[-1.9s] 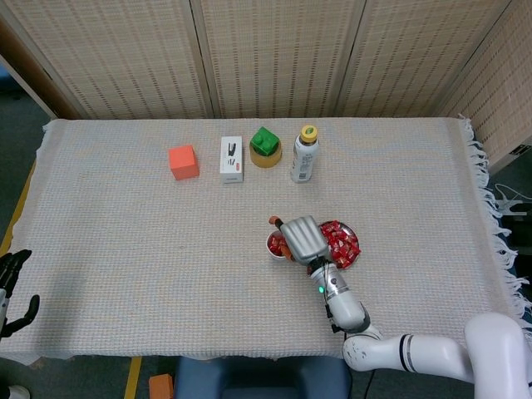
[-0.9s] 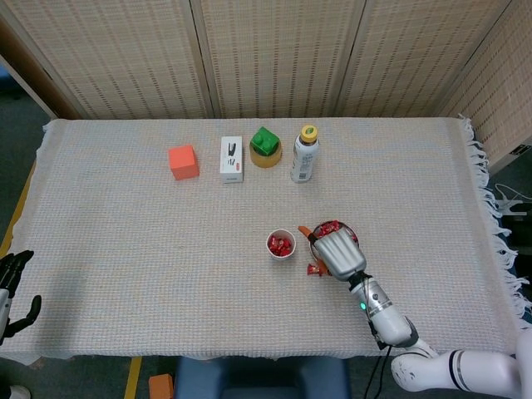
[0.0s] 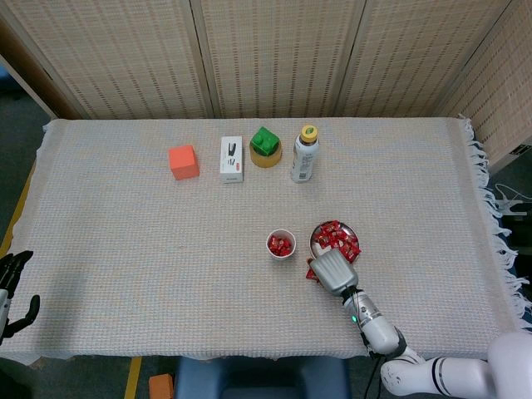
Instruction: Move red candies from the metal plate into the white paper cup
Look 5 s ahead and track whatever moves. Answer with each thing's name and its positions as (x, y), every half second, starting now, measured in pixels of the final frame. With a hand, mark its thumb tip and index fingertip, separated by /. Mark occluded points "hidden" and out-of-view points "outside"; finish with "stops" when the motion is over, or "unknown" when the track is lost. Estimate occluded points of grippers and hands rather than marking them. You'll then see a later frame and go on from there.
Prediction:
red wrapped candy: (313, 274) (315, 275) (315, 273) (301, 257) (285, 243) stops
right robot hand: (314, 275)/(309, 262) (317, 276)/(312, 263) (317, 273)/(313, 264) (305, 261)/(302, 251) (289, 249)/(284, 234) (288, 246)/(277, 221) (322, 244)/(310, 215) (328, 248)/(320, 225) (325, 247)/(321, 230) (322, 245)/(319, 234) (320, 245)/(317, 233)

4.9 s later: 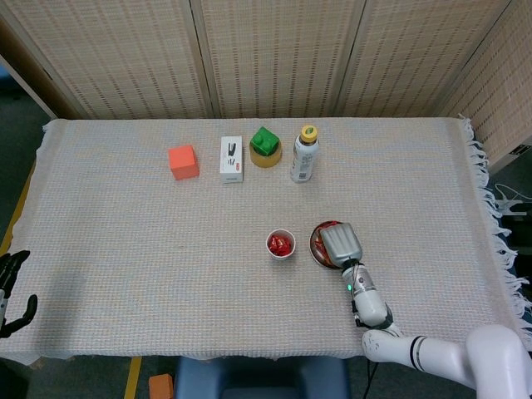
red wrapped candy: (321, 239) (308, 236) (278, 237) (275, 241) stops
red wrapped candy: hidden hidden (335, 249) hidden hidden (333, 248) (327, 248) (322, 248) stops
right robot hand: (322, 245)/(319, 234) (311, 242)/(308, 229) (283, 243)/(278, 229) (299, 243)/(290, 218) (321, 245)/(310, 215) (340, 251)/(333, 229) (338, 257)/(331, 238) (337, 257)/(330, 241) (340, 255)/(335, 240) (335, 252)/(330, 237) (319, 247)/(315, 231)

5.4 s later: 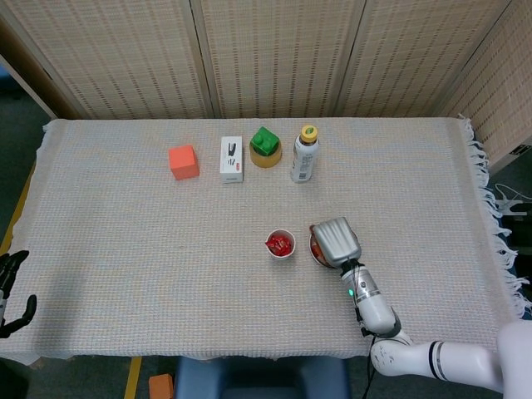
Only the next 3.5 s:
red wrapped candy: (321, 248) (320, 248) (321, 250) (313, 248) (293, 243) (279, 241) stops
right robot hand: (316, 245)/(312, 229) (327, 254)/(320, 233) (325, 254)/(320, 238) (316, 252)/(312, 240) (296, 248)/(291, 235) (282, 248)/(271, 222) (293, 249)/(279, 209) (382, 277)/(376, 234)

